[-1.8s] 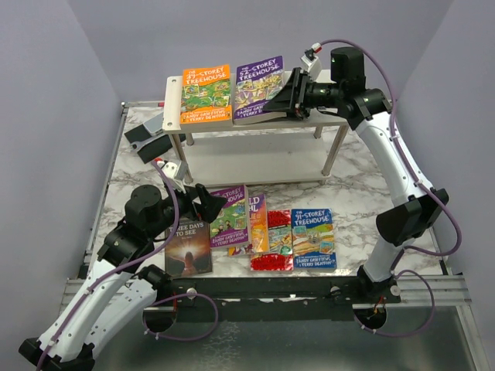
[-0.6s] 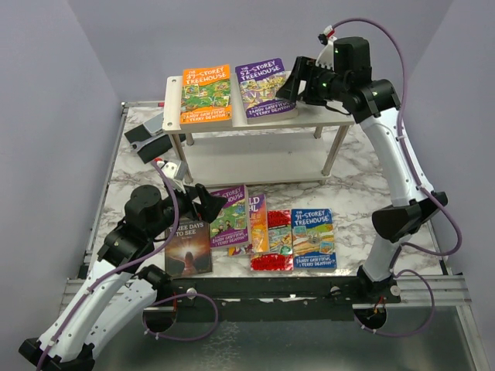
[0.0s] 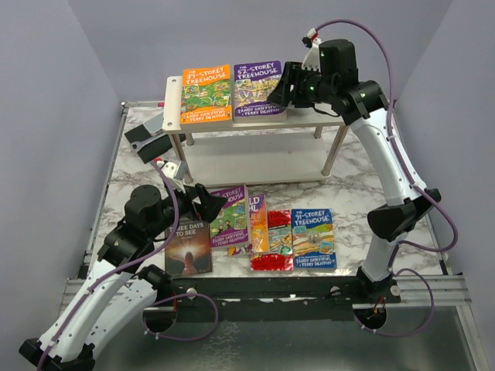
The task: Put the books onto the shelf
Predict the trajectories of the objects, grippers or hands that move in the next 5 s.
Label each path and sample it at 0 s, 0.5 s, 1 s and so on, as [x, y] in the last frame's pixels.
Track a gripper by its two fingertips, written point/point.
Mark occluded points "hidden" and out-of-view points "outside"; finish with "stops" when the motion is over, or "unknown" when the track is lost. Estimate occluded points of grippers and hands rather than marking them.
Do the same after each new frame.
magenta 117-Storey Treehouse book: [229, 216] [229, 216] [229, 216] [229, 216] [229, 216] [229, 216] [229, 216] [231, 215] [241, 216] [251, 221] [259, 222]
Roald Dahl Charlie book: [247, 225] [247, 225] [247, 225] [247, 225] [247, 225] [247, 225] [247, 225] [247, 225] [254, 226] [259, 228] [260, 228]
red 156-Storey Treehouse book: [271, 240] [271, 240] [271, 240] [271, 240] [271, 240] [271, 240] [271, 240] [271, 240] [277, 241] [283, 242] [285, 243]
blue 91-Storey Treehouse book: [313, 239] [313, 239] [313, 239] [313, 239] [313, 239] [313, 239] [313, 239] [313, 239] [319, 239] [324, 239] [325, 239]
robot's left gripper: [204, 189]/[227, 197] [204, 189]/[227, 197] [204, 189]/[227, 197] [206, 192]/[229, 196] [203, 210]/[226, 205] [202, 224]/[223, 215] [209, 224]/[229, 216] [216, 226]/[232, 221] [226, 227]/[235, 225] [233, 230]/[240, 230] [231, 221]/[248, 220]
robot's right gripper: [267, 98]/[281, 99] [270, 99]/[277, 99] [269, 101]/[286, 102] [294, 132]/[314, 131] [289, 186]/[306, 186] [252, 207]/[268, 205] [241, 210]/[255, 210] [242, 214]/[256, 215] [248, 214]/[261, 215] [264, 219]/[265, 219] [274, 224]/[275, 224]

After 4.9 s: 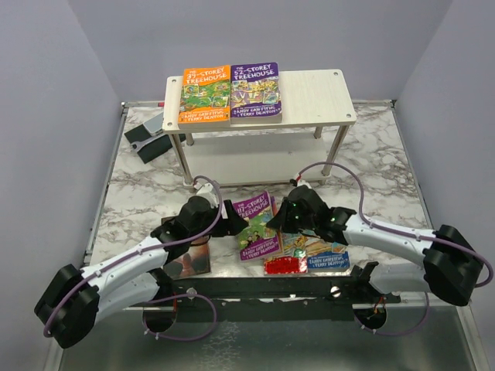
magenta 117-Storey Treehouse book: [257, 226] [266, 208] [275, 191] [272, 164] [250, 123] [228, 81] [218, 75] [212, 77] [206, 80] [206, 82] [205, 85]
robot's left gripper: [231, 224]/[247, 223] [228, 210]/[247, 210] [210, 190]/[234, 192] [204, 191]/[229, 194] [204, 191]/[229, 197] [182, 187]/[209, 191] [171, 186]/[197, 188] stops
robot's right gripper: [271, 223]/[272, 223] [283, 222]/[284, 222] [297, 201]/[298, 201] [296, 166]/[297, 166] [264, 121]/[265, 121] [247, 81]/[248, 82] [232, 74]/[233, 75] [225, 81]/[225, 82] [224, 85]/[224, 86] [223, 86]/[225, 87] [222, 85]/[226, 89]

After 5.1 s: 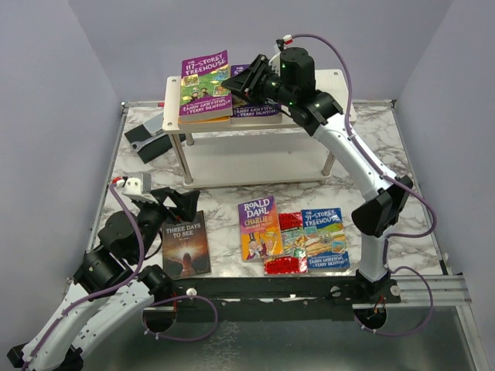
Roald Dahl Charlie book: [260, 228] [260, 228] [260, 228] [260, 228] [260, 228] [260, 228] [260, 228] [257, 228] [258, 226] [265, 210] [273, 186]
robot's left gripper: [171, 187]/[198, 189] [171, 187]/[198, 189] [171, 187]/[198, 189] [175, 187]/[203, 189] [196, 191]/[222, 195] [215, 214]/[238, 215] [228, 228]/[248, 225] [237, 226]/[256, 222] [238, 224]/[256, 221] [235, 218]/[255, 216] [221, 193]/[245, 194]
robot's right gripper: [222, 85]/[226, 89] [220, 86]/[226, 91] [227, 78]/[235, 85] [260, 104]/[270, 108] [283, 163]/[295, 164] [279, 204]/[294, 206] [273, 224]/[286, 227] [266, 226]/[274, 228] [270, 227]/[270, 227] [280, 221]/[280, 221] [290, 200]/[290, 200]

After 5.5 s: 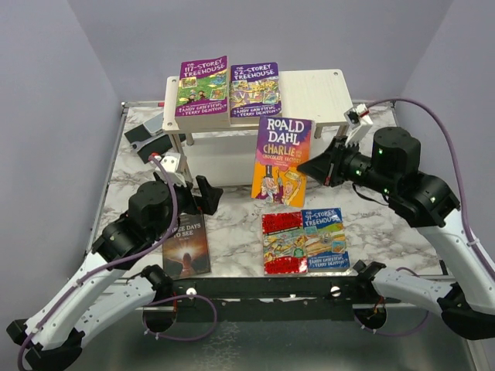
Roald Dahl Charlie book: [282, 162] [276, 118] [270, 99] [264, 87] [257, 91] [257, 91] [257, 91] [255, 90] stops
robot's right gripper: [301, 165]/[301, 165] [292, 122]/[293, 122] [292, 95]/[292, 95] [283, 86]/[283, 86] [278, 81]/[282, 85] [283, 86]/[290, 91] [282, 89]/[286, 92] [276, 92]/[280, 93] [277, 90]/[277, 90] [277, 88]/[277, 88] [279, 87]/[288, 91]

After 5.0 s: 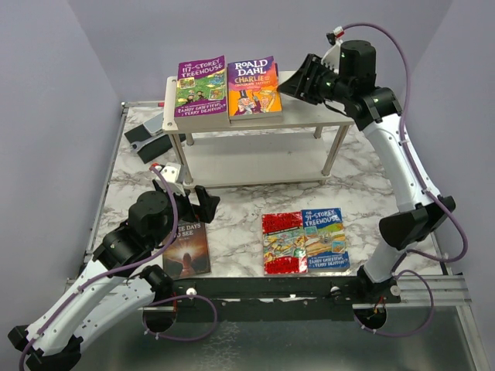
red 156-Storey Treehouse book: [285, 243] [285, 243] [285, 243] [282, 244] [276, 245] [271, 247] [266, 249] [263, 249] [264, 246] [266, 238] [266, 233]
robot's left gripper: [192, 191]/[219, 196] [198, 190]/[225, 196] [223, 209]/[246, 213] [237, 226]/[257, 228] [237, 237]/[257, 237] [232, 237]/[253, 236] [238, 239]/[258, 238] [242, 234]/[262, 232] [236, 238]/[256, 238] [238, 243]/[257, 241] [249, 239]/[261, 237]
robot's right gripper: [279, 87]/[287, 91] [316, 111]/[330, 115] [322, 179]/[337, 183] [305, 222]/[318, 225] [284, 233]/[297, 235] [272, 234]/[285, 235] [269, 239]/[282, 239] [277, 244]/[277, 244] [282, 242]/[282, 242] [282, 233]/[282, 234] [280, 230]/[280, 230]

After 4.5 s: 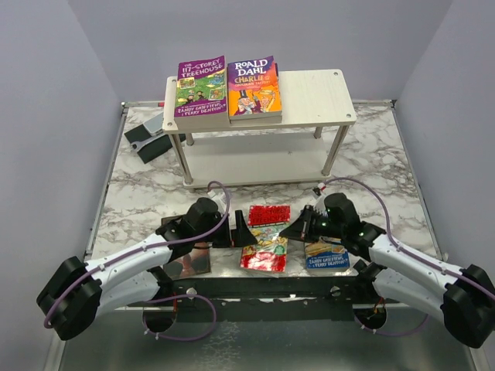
red 156-Storey Treehouse book: [266, 238] [266, 234] [265, 229] [262, 222] [257, 214] [252, 210] [246, 207] [244, 206] [250, 205] [265, 189] [264, 133]
robot's left gripper: [238, 243]/[257, 241] [249, 239]/[261, 237] [257, 236]/[258, 235] [255, 230]/[256, 230] [252, 222]/[253, 222] [248, 220]/[248, 219] [241, 216]/[242, 215] [238, 214]/[239, 213] [233, 216]/[235, 212] [210, 199]/[224, 195] [182, 182]/[207, 181]
robot's right gripper: [282, 234]/[282, 234] [280, 230]/[280, 230] [282, 226]/[282, 226] [285, 222]/[289, 223] [280, 228]/[284, 228] [273, 232]/[274, 232] [270, 227]/[270, 227] [263, 223]/[263, 223] [269, 222]/[270, 223] [289, 215]/[290, 215] [312, 173]/[314, 173]

